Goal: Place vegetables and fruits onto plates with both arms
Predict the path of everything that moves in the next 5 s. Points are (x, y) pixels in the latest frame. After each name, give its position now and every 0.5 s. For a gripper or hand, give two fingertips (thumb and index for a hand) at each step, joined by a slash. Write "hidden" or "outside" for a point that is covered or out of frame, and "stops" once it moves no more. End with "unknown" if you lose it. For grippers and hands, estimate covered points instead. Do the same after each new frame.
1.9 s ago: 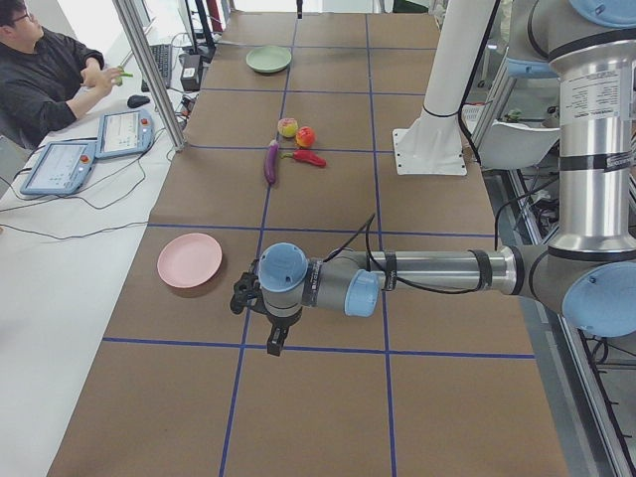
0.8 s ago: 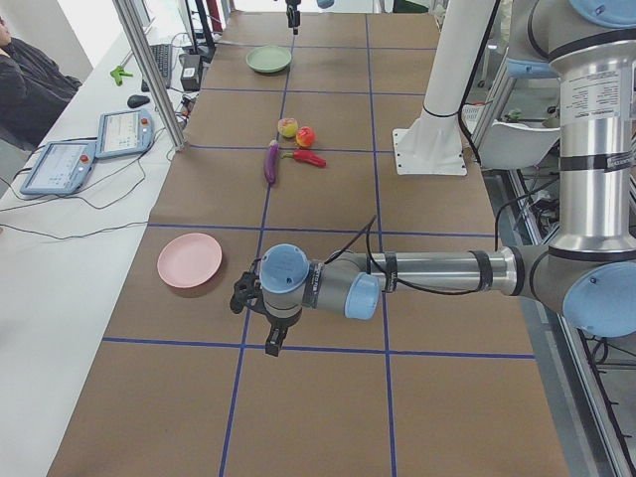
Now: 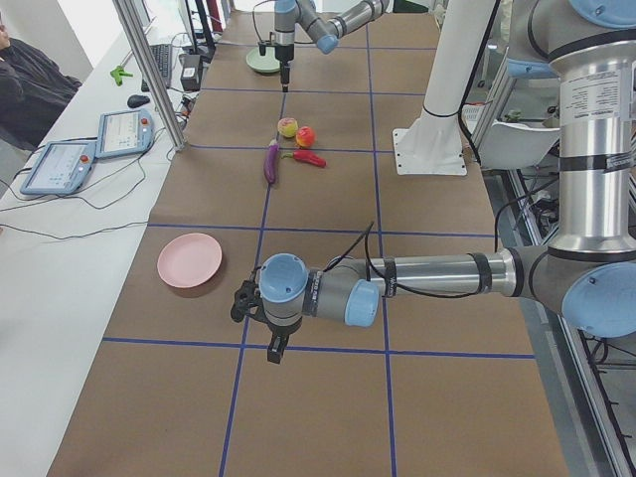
yellow peach: (287, 127) (287, 127) (287, 127) (287, 127) (283, 118) (276, 102) (274, 85) (273, 67) (272, 49) stops
hand on the right: outside outside (137, 93)/(148, 98) (137, 93)/(148, 98) (135, 92)/(145, 96) (130, 89)/(139, 93) (114, 87)/(122, 91) (97, 86)/(104, 89) (79, 85)/(86, 88) stops
robot's right gripper: (287, 95)/(285, 87) (284, 123)/(283, 113) (288, 130)/(288, 118) (291, 134)/(290, 121) (291, 135)/(290, 123) (282, 115)/(280, 104) (275, 76)/(271, 68) (278, 53)/(271, 46) (279, 54)/(272, 48) (275, 50)/(268, 42) (268, 59)/(261, 53)

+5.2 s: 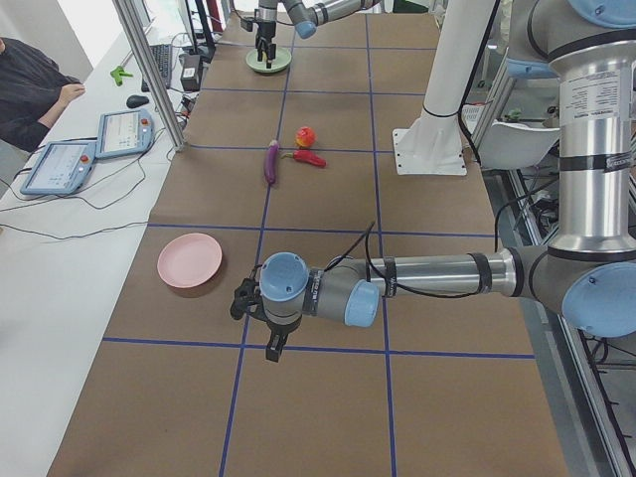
round red fruit: (305, 137) (305, 137) (305, 137) (305, 137) (305, 137) (303, 134) (300, 130) (282, 97) (270, 64) (272, 52) (273, 49)
robot's right gripper: (271, 73)/(262, 66) (279, 109)/(272, 100) (293, 131)/(285, 119) (304, 139)/(295, 127) (310, 142)/(301, 129) (315, 146)/(306, 133) (310, 140)/(302, 130) (284, 104)/(280, 95) (275, 68)/(272, 59) (280, 54)/(275, 46) (278, 47)/(275, 38)

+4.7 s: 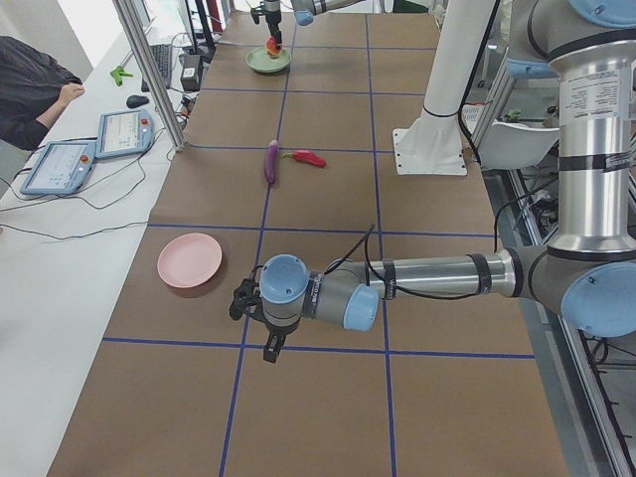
robot's left gripper: (274, 353)/(288, 319) (274, 353)/(288, 319) (272, 351)/(287, 318) (245, 319)/(259, 287) (232, 269)/(243, 240) (245, 223)/(260, 200) (253, 187)/(271, 170) (253, 173)/(275, 164) (256, 165)/(277, 159) (252, 170)/(274, 166) (257, 175)/(276, 171)
robot's right gripper: (280, 53)/(276, 44) (280, 38)/(278, 29) (297, 17)/(297, 9) (311, 15)/(309, 6) stops

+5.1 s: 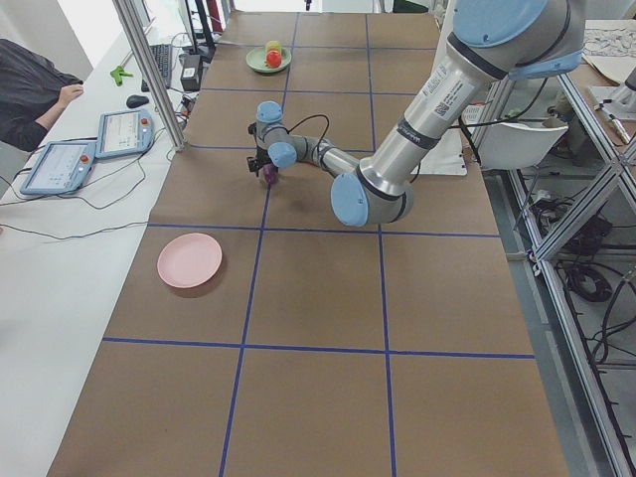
purple eggplant: (271, 162) (263, 160) (241, 181) (212, 215) (183, 250) (184, 256) stops
hand on the right: (77, 84)/(84, 87) (77, 84)/(84, 87) (77, 84)/(84, 87) (77, 84)/(84, 87) (77, 84)/(84, 87) (77, 84)/(84, 87) (77, 84)/(84, 87) (77, 84)/(84, 87) (77, 82)/(85, 86) (83, 77)/(91, 83) (88, 75)/(96, 82)
robot's left gripper: (258, 175)/(275, 172) (257, 176)/(266, 173) (245, 191)/(252, 185) (216, 239)/(220, 229) (202, 261)/(204, 251) (203, 257)/(206, 236) (207, 228)/(214, 203) (250, 183)/(255, 161) (284, 157)/(287, 139) (293, 155)/(297, 141) (294, 162)/(297, 149)

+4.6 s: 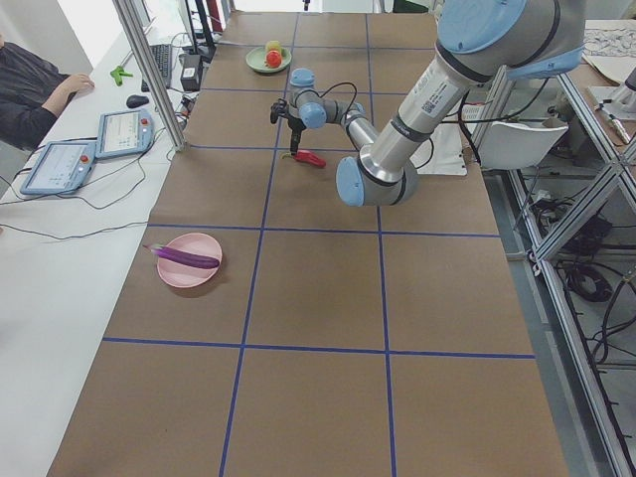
red chili pepper: (307, 158) (308, 157) (309, 157) (300, 163) (266, 185) (232, 208) (206, 228) (204, 240) (203, 249) stops
green-handled reacher tool: (123, 69) (118, 67) (113, 66) (109, 65) (107, 65) (105, 64) (103, 63) (101, 61) stops
robot's left gripper: (293, 156)/(296, 142) (294, 163)/(297, 150) (299, 165)/(301, 155) (301, 158)/(303, 152) (265, 165)/(267, 159) (214, 205)/(218, 198) (192, 232)/(198, 224) (183, 234)/(198, 216) (199, 250)/(213, 228) (236, 302)/(250, 272) (266, 336)/(274, 301)

